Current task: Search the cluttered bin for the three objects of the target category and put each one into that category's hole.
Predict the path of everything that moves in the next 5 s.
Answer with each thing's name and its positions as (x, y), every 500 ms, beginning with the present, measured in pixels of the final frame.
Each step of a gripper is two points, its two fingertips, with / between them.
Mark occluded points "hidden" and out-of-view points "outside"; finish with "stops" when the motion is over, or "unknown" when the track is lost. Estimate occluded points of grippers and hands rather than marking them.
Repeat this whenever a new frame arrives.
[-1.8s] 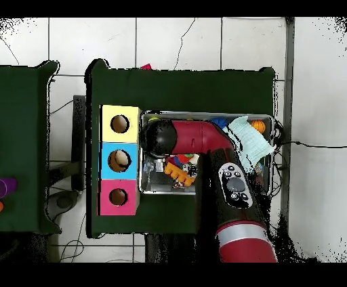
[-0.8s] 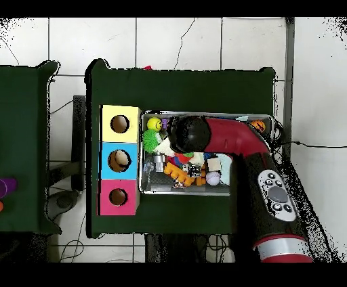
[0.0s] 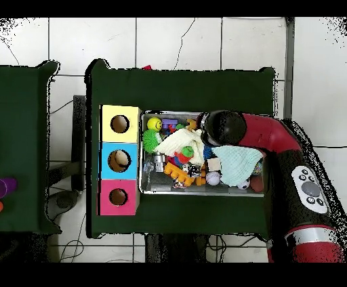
small printed metal can: (193, 171) (193, 171) (193, 171) (193, 171) (193, 171) (193, 171) (193, 171) (195, 171) (200, 173) stops
gripper: (205, 121)/(215, 123) (196, 119)/(206, 122) (191, 116)/(202, 118) (187, 115)/(197, 117) (185, 119)/(195, 121) (182, 124)/(192, 125) (182, 126)/(191, 128) (191, 127)/(201, 129) (193, 126)/(203, 128) (189, 125)/(198, 127) (193, 126)/(193, 126)

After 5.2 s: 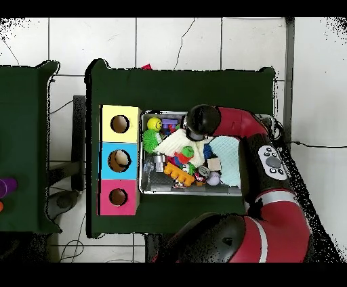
small tan plush toy: hidden hidden hidden hidden hidden hidden hidden hidden (144, 144) (138, 148) (134, 156)
gripper: (193, 126)/(193, 126) (193, 125)/(193, 125) (192, 119)/(192, 119) (187, 109)/(187, 109) (180, 112)/(180, 112) (170, 127)/(170, 127) (161, 142)/(161, 142) (155, 142)/(155, 142) (149, 144)/(149, 144) (143, 149)/(143, 149) (139, 157)/(139, 157)

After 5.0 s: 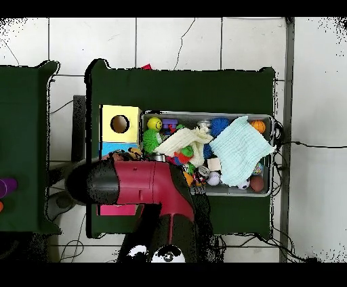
small tan plush toy: (134, 156) (133, 166) (130, 180) (118, 188) (117, 189) (118, 190) (118, 197) (119, 208) (120, 209) (120, 211) (117, 208)
gripper: (139, 156)/(139, 156) (137, 168)/(137, 168) (134, 179)/(134, 179) (122, 189)/(122, 189) (121, 190)/(121, 190) (122, 190)/(122, 190) (121, 198)/(121, 198) (123, 210)/(123, 210) (123, 211)/(123, 211) (123, 212)/(123, 212) (119, 209)/(119, 209)

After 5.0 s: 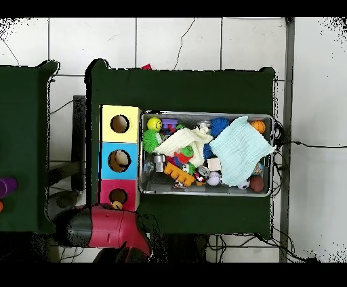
small tan plush toy: (117, 208) (117, 200) (117, 195) (116, 194) (116, 194) (115, 194) hidden (115, 199) (115, 199) hidden hidden
gripper: (119, 209)/(119, 209) (119, 202)/(119, 202) (119, 195)/(119, 195) (114, 194)/(124, 196) (114, 193)/(124, 196) (113, 190)/(124, 192) (115, 181)/(126, 185) (123, 167)/(135, 171) (127, 160)/(138, 164) (117, 169)/(128, 172) (120, 172)/(131, 175)

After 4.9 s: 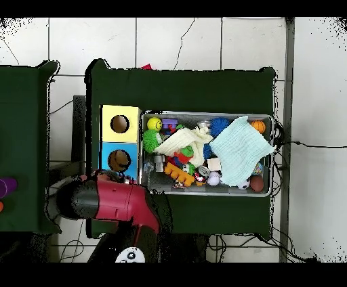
gripper: (119, 172)/(130, 175) (121, 176)/(132, 180) (121, 179)/(131, 182) (120, 184)/(131, 187) (119, 190)/(130, 194) (119, 189)/(130, 192) (117, 190)/(128, 194) (111, 195)/(122, 198) (114, 195)/(125, 200) (131, 180)/(141, 185) (129, 177)/(138, 183)

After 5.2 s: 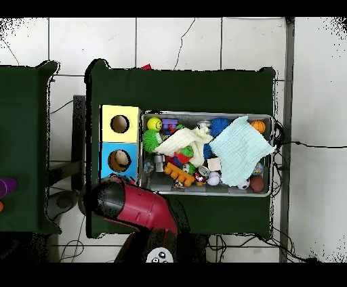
gripper: (123, 180)/(133, 185) (113, 184)/(124, 188) (116, 184)/(127, 188) (113, 194)/(123, 198) (114, 198)/(125, 202) (123, 196)/(133, 201) (124, 198)/(134, 203) (124, 198)/(134, 202) (124, 198)/(133, 202) (123, 198)/(133, 202) (110, 197)/(121, 202)

